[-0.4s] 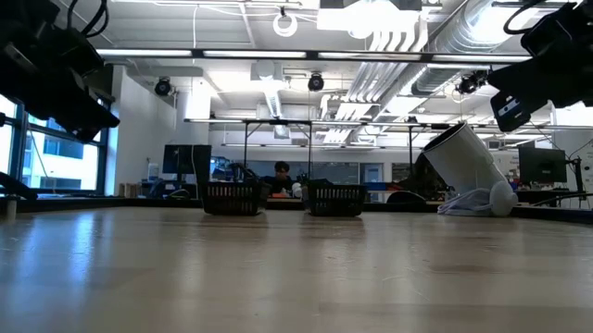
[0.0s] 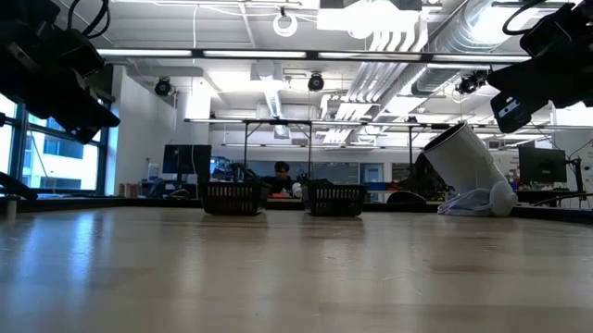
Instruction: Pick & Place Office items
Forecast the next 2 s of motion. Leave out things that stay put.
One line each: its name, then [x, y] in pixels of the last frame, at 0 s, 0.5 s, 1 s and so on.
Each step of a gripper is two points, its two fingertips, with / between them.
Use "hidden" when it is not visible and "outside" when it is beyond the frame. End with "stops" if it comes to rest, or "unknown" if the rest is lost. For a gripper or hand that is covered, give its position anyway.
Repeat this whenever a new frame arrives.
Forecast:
robot's left gripper: [105, 135]/[105, 134] [116, 134]/[116, 134] [120, 130]/[120, 130] [141, 63]/[141, 63] [140, 70]/[140, 70]
robot's right gripper: [491, 85]/[491, 85] [493, 85]/[493, 85] [482, 96]/[482, 96] [485, 29]/[485, 29] [479, 58]/[478, 58]

